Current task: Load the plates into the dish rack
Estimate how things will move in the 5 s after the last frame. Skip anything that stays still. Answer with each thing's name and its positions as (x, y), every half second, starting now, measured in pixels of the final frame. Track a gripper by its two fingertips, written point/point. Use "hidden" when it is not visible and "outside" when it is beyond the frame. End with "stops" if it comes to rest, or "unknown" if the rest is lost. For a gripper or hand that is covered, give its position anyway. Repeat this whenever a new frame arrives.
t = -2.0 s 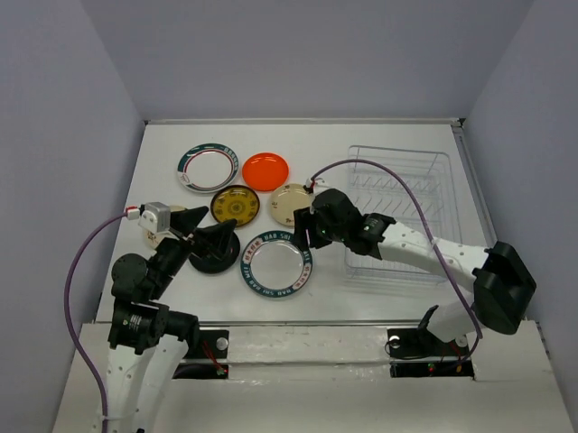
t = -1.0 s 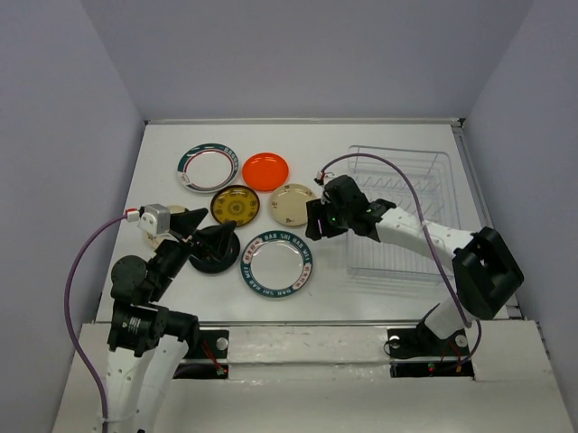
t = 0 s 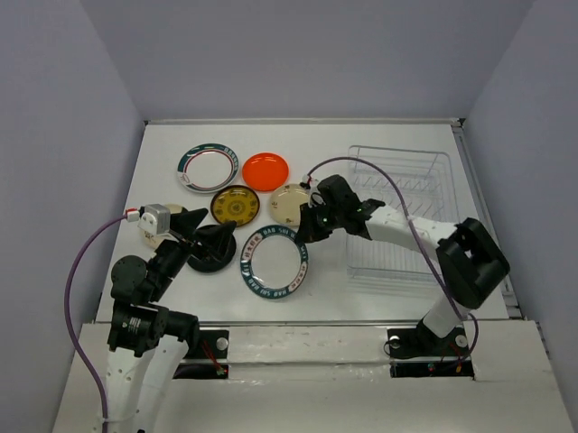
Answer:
white plate with lettered green rim: (274, 262) (384, 153) (448, 169) (442, 183) (435, 188) stops
black plate: (211, 248) (211, 248) (211, 248) (211, 248) (211, 248) (211, 248) (215, 248) (229, 250) (242, 250) (304, 212) (364, 184)
robot's left gripper: (208, 208)/(234, 219) (210, 210)/(236, 222) (222, 219)/(246, 236) (221, 223)/(244, 241) (220, 223)/(243, 240) (205, 216)/(232, 224) (174, 217)/(204, 211) (174, 218)/(204, 212) (175, 218)/(205, 212) (178, 218)/(207, 215) (179, 218)/(209, 216)
robot's right gripper: (295, 241)/(295, 241) (411, 152)/(411, 152) (485, 166)/(485, 166) (472, 180)/(473, 180) (446, 185)/(465, 188) (363, 165)/(383, 166) (240, 239)/(254, 238) (230, 248)/(234, 249) (264, 244)/(264, 244) (433, 167)/(433, 167) (448, 177)/(448, 177)

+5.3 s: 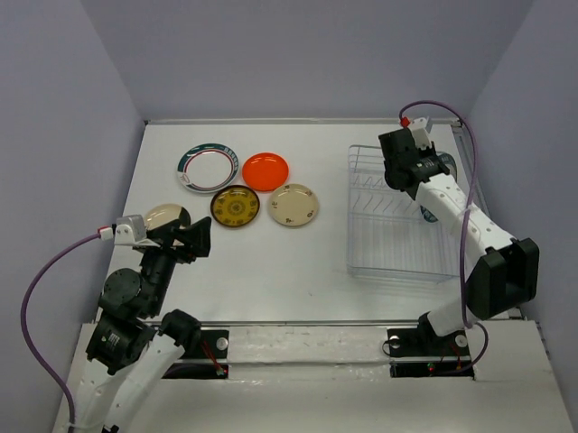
black plate: (400, 167) (407, 174) (414, 184) (423, 193) stops
cream plate with dark patch: (167, 226) (167, 226) (167, 226) (167, 226) (167, 226) (167, 226) (167, 226) (167, 225) (167, 223) (167, 220) (189, 204)
robot's left gripper: (180, 218)/(209, 216) (180, 218)/(209, 216) (181, 218)/(210, 215) (184, 216)/(213, 212) (175, 210)/(206, 203) (166, 208)/(195, 193) (123, 247)/(138, 219) (140, 266)/(150, 242) (150, 255)/(156, 235) (156, 238)/(156, 238) (144, 220)/(144, 220)
robot's right gripper: (445, 173)/(445, 173) (448, 167)/(448, 167) (432, 186)/(434, 186) (418, 167)/(443, 169) (264, 208)/(270, 207) (212, 242)/(224, 240) (233, 230)/(244, 225) (246, 240)/(258, 233) (244, 244)/(255, 236) (247, 247)/(258, 239) (264, 224)/(281, 216)

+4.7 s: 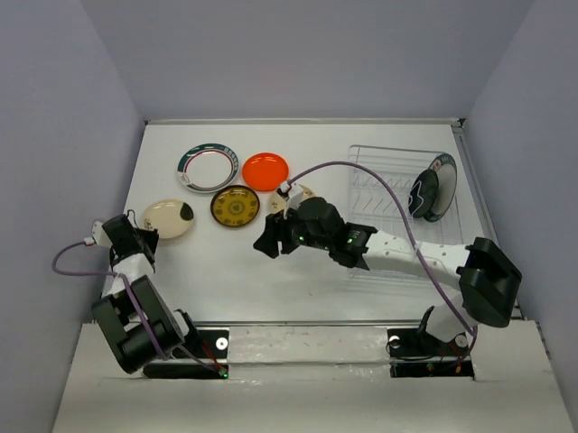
cream plate with dark patch: (167, 219) (203, 194) (282, 183) (368, 172) (423, 175) (418, 186) (414, 193) stops
yellow patterned plate with brown rim: (235, 206) (235, 206) (235, 206) (235, 206) (235, 206) (235, 206) (235, 206) (235, 206) (235, 206) (243, 205) (261, 214)
robot's left gripper: (153, 235)/(153, 235) (166, 210)/(166, 210) (240, 201)/(240, 201) (235, 193)/(256, 198) (244, 210)/(268, 221) (229, 211)/(257, 214) (199, 216)/(223, 202) (198, 237)/(217, 219) (212, 226)/(222, 216) (219, 209)/(219, 209) (227, 214)/(227, 214)
robot's right gripper: (254, 243)/(267, 235) (257, 219)/(274, 210) (272, 204)/(287, 199) (357, 169)/(358, 169) (438, 180)/(439, 180) (428, 184)/(429, 184) (417, 187)/(437, 190) (408, 166)/(436, 172) (378, 183)/(402, 186) (348, 194)/(370, 193) (303, 217)/(323, 212)

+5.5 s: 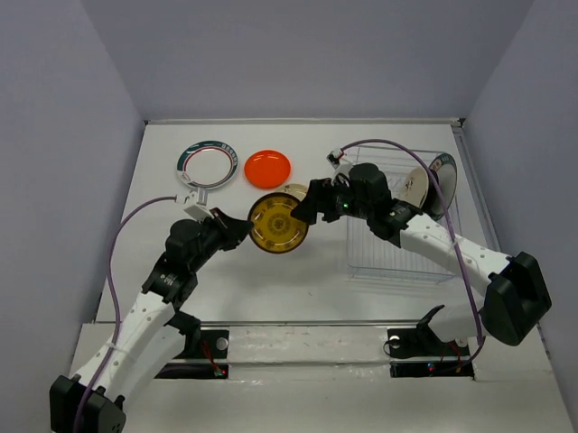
yellow patterned plate with brown rim: (278, 223) (311, 197) (401, 163) (406, 170) (405, 185) (405, 193) stops
beige plate with small motifs: (294, 205) (294, 205) (294, 205) (294, 205) (294, 205) (294, 204) (295, 204) (294, 203) (306, 205) (381, 164) (399, 176)
robot's left gripper: (251, 222)/(251, 222) (244, 210)/(264, 208) (244, 219)/(266, 214) (245, 221)/(267, 213) (246, 220)/(269, 211) (260, 214)/(274, 208) (275, 203)/(275, 203) (267, 202)/(267, 202) (272, 202)/(279, 201) (266, 191)/(283, 185) (249, 190)/(269, 179)
robot's right gripper: (290, 214)/(308, 209) (329, 187)/(330, 187) (421, 157)/(421, 157) (427, 161)/(427, 161) (419, 173)/(420, 173) (400, 176)/(424, 176) (366, 177)/(390, 178) (318, 199)/(339, 195) (319, 195)/(319, 195) (404, 158)/(404, 158) (420, 164)/(420, 164)

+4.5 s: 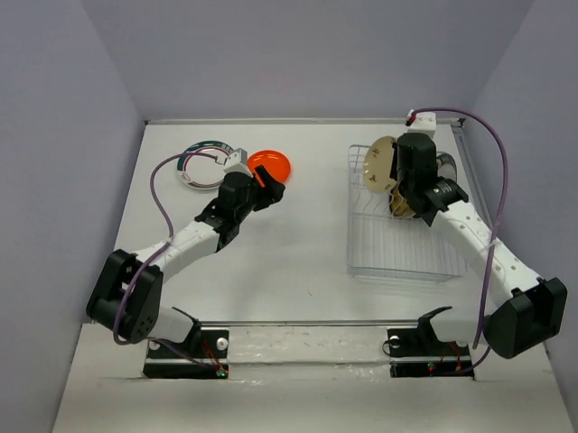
beige plate with small motifs: (381, 164) (399, 176) (399, 175) (394, 186) (394, 193) stops
orange plate: (267, 169) (267, 169) (267, 169) (268, 168) (274, 168) (285, 172) (296, 177) (352, 167) (395, 176) (386, 192) (386, 192)
robot's left gripper: (266, 191)/(283, 185) (249, 190)/(269, 179) (247, 193)/(265, 182) (249, 187)/(264, 177) (256, 173)/(256, 173) (255, 175)/(255, 175) (277, 178)/(277, 178) (249, 176)/(269, 165) (218, 186)/(235, 167) (197, 188)/(210, 167) (188, 185)/(194, 174)
robot's right gripper: (404, 158)/(404, 158) (420, 164)/(420, 164) (424, 161)/(424, 161) (397, 176)/(417, 173) (391, 162)/(418, 163) (320, 180)/(342, 177) (311, 176)/(325, 173) (371, 163)/(372, 163) (410, 169)/(411, 169) (387, 180)/(406, 179) (384, 156)/(413, 158)

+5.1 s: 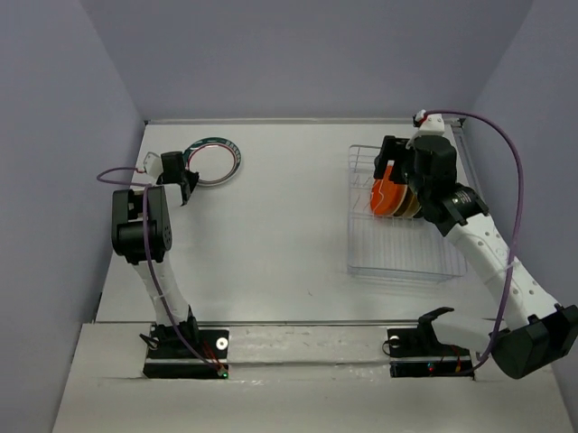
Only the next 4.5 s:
white plate with green and red rings: (211, 161) (248, 157) (280, 158) (289, 166) (297, 173) (330, 174) (396, 170) (386, 179) (380, 183) (380, 183)
robot's left gripper: (192, 180)/(194, 177) (198, 173)/(198, 173) (251, 178)/(251, 178) (254, 180)/(254, 180) (259, 179)/(259, 179) (249, 177)/(268, 176) (230, 194)/(256, 196) (226, 194)/(252, 196) (222, 192)/(249, 194) (208, 179)/(237, 184)
robot's right gripper: (376, 158)/(405, 160) (320, 174)/(340, 172) (304, 166)/(323, 166) (312, 162)/(329, 162) (314, 173)/(326, 173) (362, 166)/(362, 166) (416, 164)/(417, 164) (399, 171)/(399, 171) (383, 156)/(417, 160) (382, 170)/(409, 161)

